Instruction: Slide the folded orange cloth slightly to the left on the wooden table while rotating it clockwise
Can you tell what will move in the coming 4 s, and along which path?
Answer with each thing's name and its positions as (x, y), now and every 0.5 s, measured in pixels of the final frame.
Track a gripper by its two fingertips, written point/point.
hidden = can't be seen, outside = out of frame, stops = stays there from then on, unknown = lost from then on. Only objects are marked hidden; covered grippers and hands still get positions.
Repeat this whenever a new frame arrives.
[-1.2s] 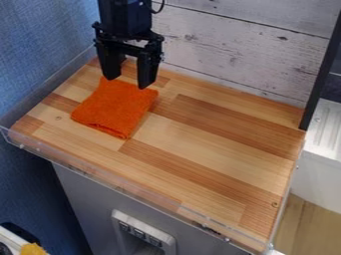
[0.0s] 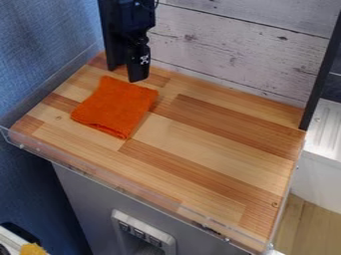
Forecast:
folded orange cloth: (115, 106) (115, 106) (115, 106) (115, 106) (115, 106) (115, 106) (114, 106) (108, 110) (99, 116)
black robot gripper: (126, 63)/(137, 81) (121, 59)/(129, 77) (117, 60)/(123, 78) (116, 68)/(120, 85) (115, 81)/(119, 96) (115, 94)/(118, 107) (114, 105)/(117, 109) (107, 110)/(111, 113) (98, 116)/(103, 118)

